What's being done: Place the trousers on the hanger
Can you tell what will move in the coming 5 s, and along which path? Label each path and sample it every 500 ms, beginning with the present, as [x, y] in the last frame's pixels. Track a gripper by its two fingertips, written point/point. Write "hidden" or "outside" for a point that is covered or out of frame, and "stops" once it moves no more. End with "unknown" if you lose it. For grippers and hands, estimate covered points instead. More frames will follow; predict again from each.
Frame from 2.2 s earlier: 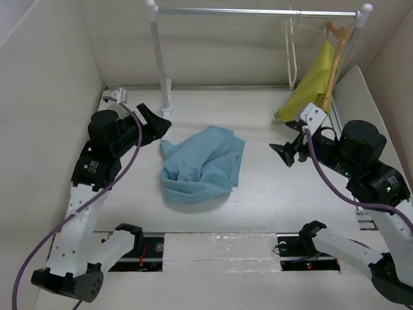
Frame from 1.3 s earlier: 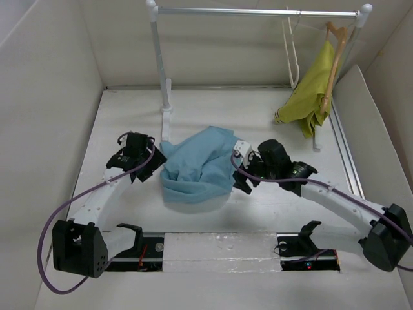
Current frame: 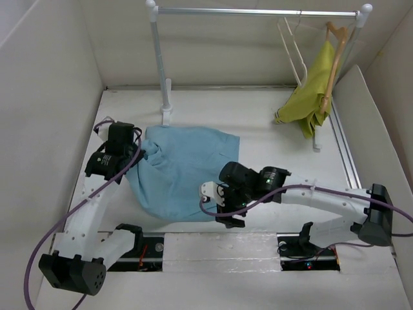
light blue trousers: [185, 174] [185, 174] [185, 175] [219, 173] [261, 172] [264, 174] [263, 174] [255, 173] [241, 172] [238, 176] [240, 179]
robot's left gripper: [137, 154]/[139, 152] [129, 161]/[132, 159] [135, 162]/[137, 160] [156, 145]/[158, 144] [179, 159]/[199, 152] [183, 168]/[195, 162] [189, 159]/[191, 158] [180, 122]/[181, 121] [156, 82]/[158, 81] [140, 99]/[142, 98] [118, 128]/[133, 117]
robot's right gripper: [226, 226]/[225, 207] [228, 172]/[238, 161] [220, 168]/[221, 167] [264, 148]/[264, 148] [318, 159]/[334, 160] [233, 181]/[242, 170] [217, 173]/[217, 173] [202, 210]/[202, 210] [209, 215]/[209, 212] [239, 173]/[239, 173] [285, 165]/[299, 161]

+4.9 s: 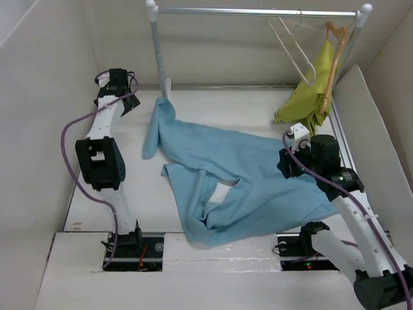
light blue trousers: [240, 179] [240, 179] [240, 179] [239, 179] [235, 179] [235, 179] [233, 178] [240, 170] [240, 172] [241, 171] [237, 168]
robot's left gripper: [114, 119]/[132, 108] [126, 149]/[139, 137] [138, 145]/[139, 143] [115, 126]/[116, 125] [92, 147]/[95, 139] [116, 133]/[128, 117] [166, 163]/[184, 156] [166, 178]/[183, 170] [175, 174]/[184, 170] [180, 168]/[181, 167] [136, 165]/[138, 163]
robot's right gripper: [278, 165]/[289, 159] [298, 164]/[313, 164] [294, 168]/[308, 167] [296, 162]/[309, 163] [300, 159]/[314, 162] [313, 156]/[327, 162] [313, 156]/[313, 156] [335, 128]/[346, 133] [293, 148]/[296, 148] [260, 191]/[265, 189] [264, 185]/[270, 183]

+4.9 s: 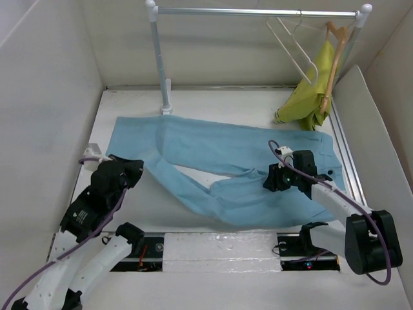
light blue trousers: [237, 168] [237, 168] [234, 168] [234, 168] [234, 168] [234, 163] [236, 163] [235, 164] [233, 162] [232, 158] [235, 161]
robot's left gripper: [141, 161]/[142, 160] [120, 166]/[121, 164] [115, 148]/[116, 146] [122, 156]/[124, 155] [131, 160]/[133, 159] [127, 161]/[128, 160] [132, 164]/[134, 162] [138, 167]/[140, 166] [114, 160]/[115, 158] [95, 159]/[97, 158] [119, 155]/[122, 154]
robot's right gripper: [263, 185]/[269, 183] [268, 186]/[276, 183] [289, 173]/[304, 172] [319, 169]/[335, 175] [322, 160]/[334, 165] [338, 136]/[338, 136] [327, 160]/[339, 166] [336, 197]/[345, 207] [348, 198]/[348, 198] [367, 181]/[367, 181] [349, 153]/[349, 153]

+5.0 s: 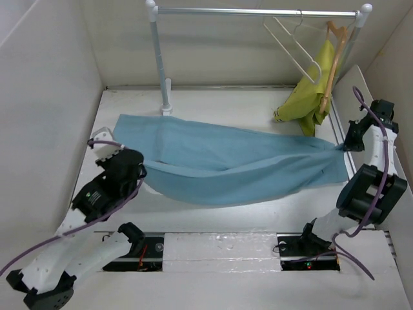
light blue trousers: [235, 161] [231, 153] [230, 150] stops
robot's left gripper: [122, 154]/[124, 153] [126, 122]/[128, 121] [111, 115]/[127, 106] [109, 153]/[114, 146] [112, 160]/[117, 152] [113, 163]/[117, 155] [111, 150]/[112, 148] [99, 153]/[108, 140] [106, 162]/[115, 147] [111, 151]/[112, 149] [110, 153]/[111, 152]
robot's right gripper: [348, 150]/[348, 150] [338, 133]/[338, 133] [330, 133]/[336, 135] [322, 135]/[329, 138] [316, 136]/[325, 141] [316, 136]/[325, 140] [314, 135]/[322, 139] [317, 138]/[327, 143] [326, 143]/[336, 150] [330, 155]/[337, 164] [340, 159]/[350, 168]

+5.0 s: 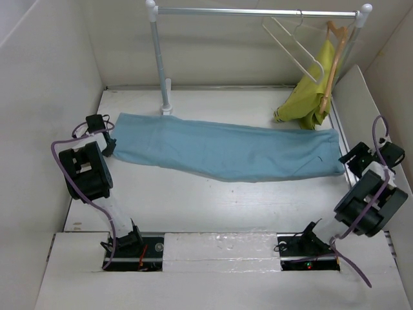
light blue trousers: [228, 149] [223, 161] [218, 175] [215, 177] [208, 176] [207, 171] [214, 163] [210, 167] [200, 167] [189, 180] [187, 182]
robot's left gripper: [110, 153]/[111, 152] [99, 170]/[100, 169] [93, 190]/[100, 178] [112, 156]/[122, 143] [185, 181]/[187, 180] [199, 192]/[200, 192] [223, 199]/[225, 199] [223, 184]/[228, 184] [111, 120]/[118, 111] [106, 133]/[116, 122] [156, 183]/[164, 176]
robot's right gripper: [340, 159]/[350, 168] [334, 170]/[334, 170] [336, 171]/[348, 181] [329, 185]/[340, 196] [331, 176]/[331, 176] [306, 135]/[306, 135] [296, 92]/[296, 92] [273, 83]/[273, 83] [169, 111]/[169, 111] [164, 174]/[168, 169] [227, 166]/[227, 166]

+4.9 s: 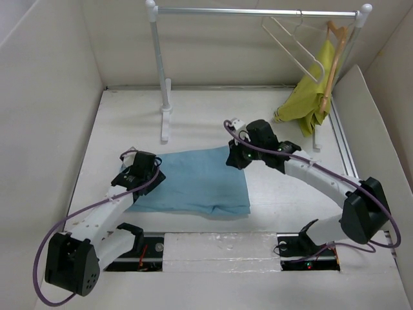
white hanger: [296, 48] [295, 48] [297, 47] [285, 45] [291, 51] [278, 75] [264, 93] [253, 116] [247, 148] [245, 163] [254, 189]
robot's left gripper: [152, 184]/[161, 177] [218, 146]/[220, 146] [222, 157]/[227, 156] [218, 160]/[228, 160] [223, 142]/[239, 142] [255, 94]/[271, 89] [268, 109]/[277, 104] [266, 118]/[270, 116] [248, 159]/[249, 158] [245, 176]/[246, 175] [256, 201]/[257, 201]
robot's right gripper: [226, 163]/[226, 163] [309, 41]/[321, 35] [310, 61]/[325, 52] [304, 64]/[304, 64] [313, 52]/[313, 52] [297, 92]/[297, 92] [277, 115]/[277, 115] [265, 135]/[275, 128] [263, 156]/[267, 152] [249, 164]/[262, 158] [273, 153]/[278, 150]

